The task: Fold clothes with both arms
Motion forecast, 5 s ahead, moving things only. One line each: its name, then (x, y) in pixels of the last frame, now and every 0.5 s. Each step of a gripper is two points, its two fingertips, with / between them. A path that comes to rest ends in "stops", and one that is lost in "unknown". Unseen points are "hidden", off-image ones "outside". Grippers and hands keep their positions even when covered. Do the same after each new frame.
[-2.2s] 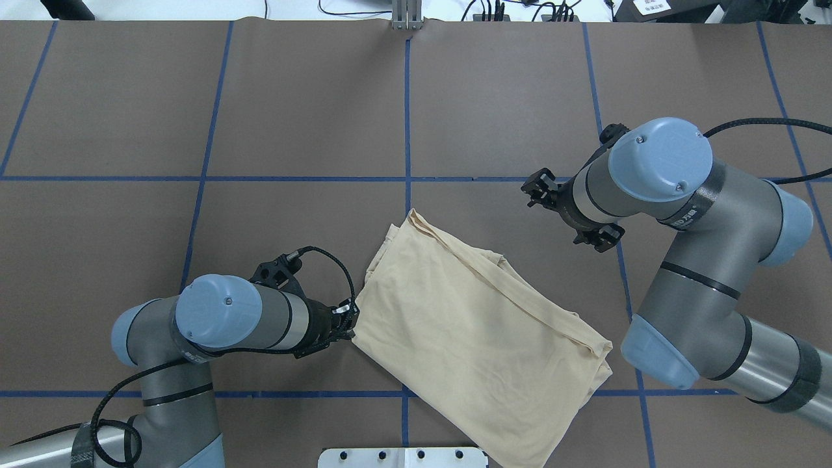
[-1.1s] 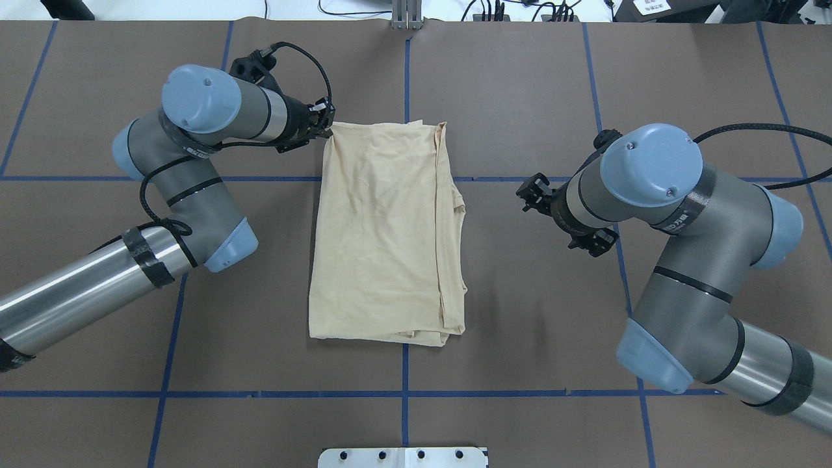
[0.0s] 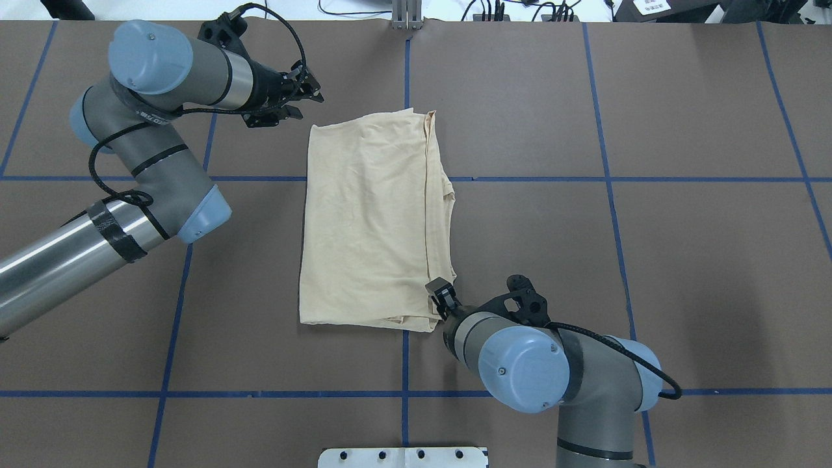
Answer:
robot's left gripper: (302, 113)/(321, 98) (302, 113)/(322, 97) (301, 114)/(321, 97) (300, 115)/(320, 98) (298, 115)/(318, 98) (298, 116)/(318, 99) (297, 116)/(317, 99) (294, 118)/(314, 101) (289, 125)/(309, 108) (294, 157)/(314, 138) (298, 162)/(317, 142)
robot's right gripper: (434, 296)/(459, 341) (418, 296)/(438, 340) (419, 292)/(437, 335) (421, 292)/(439, 334) (422, 293)/(439, 333) (422, 294)/(437, 328) (424, 294)/(433, 316) (423, 299)/(423, 300) (426, 301)/(426, 302) (432, 315)/(432, 315) (430, 308)/(435, 320)

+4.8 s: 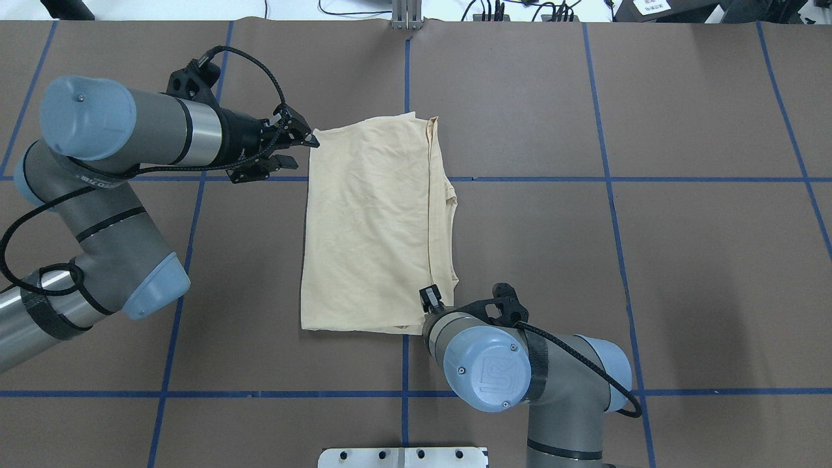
robot's left gripper: (297, 162)/(317, 142) (298, 162)/(318, 142) (299, 164)/(319, 143) (303, 167)/(322, 146) (303, 168)/(322, 147) (289, 208)/(309, 187) (295, 290)/(313, 267) (304, 345)/(321, 321) (307, 358)/(324, 335) (308, 350)/(324, 328) (309, 347)/(325, 325)
robot's right gripper: (432, 317)/(433, 319) (428, 293)/(439, 328) (417, 287)/(431, 335) (415, 289)/(428, 336) (419, 309)/(421, 319) (423, 314)/(423, 316) (428, 318)/(428, 319) stops

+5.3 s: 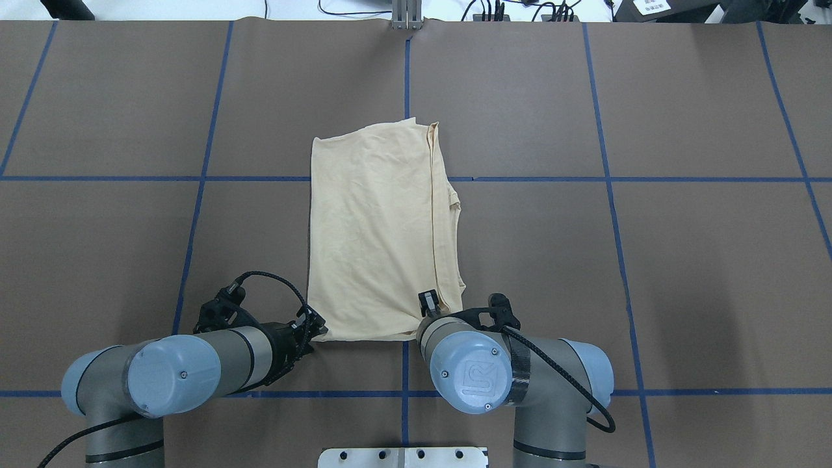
cream shirt: (383, 235) (385, 235) (391, 252) (393, 257) (391, 243) (390, 228) (388, 218) (385, 213) stops
robot's left gripper: (312, 345)/(325, 327) (328, 335)/(329, 334) (330, 335)/(331, 334) (322, 324)/(323, 323) (327, 228)/(328, 226) (330, 177)/(330, 176) (325, 160)/(326, 159) (316, 156)/(316, 156) (292, 150)/(309, 130) (270, 144)/(293, 129) (175, 151)/(216, 146)
robot's right gripper: (430, 322)/(430, 324) (431, 321)/(431, 323) (445, 334)/(445, 336) (471, 330)/(471, 332) (456, 252)/(457, 254) (439, 181)/(440, 183) (436, 161)/(437, 163) (420, 128)/(435, 156) (449, 80)/(475, 117) (511, 77)/(546, 104) (625, 74)/(669, 88)

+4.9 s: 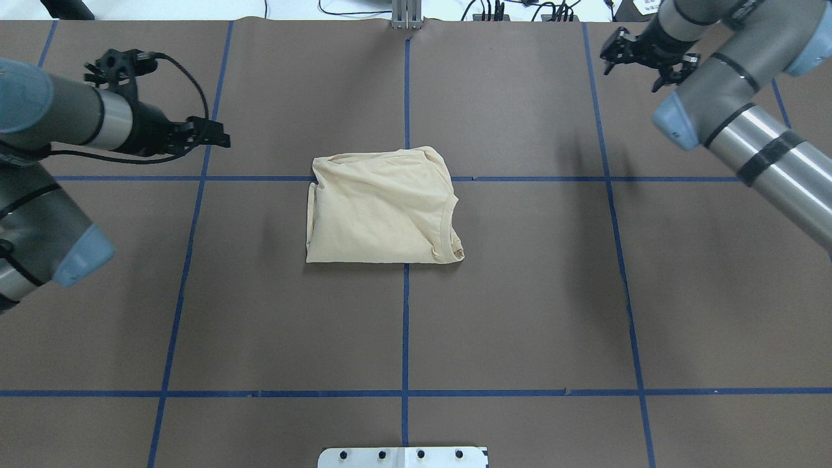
robot's left gripper: (190, 150)/(230, 143) (46, 157)/(86, 173) outside outside outside outside outside outside outside stops
robot's right gripper: (608, 73)/(652, 89) (737, 89)/(782, 95) (831, 147)/outside outside outside outside outside outside outside outside outside

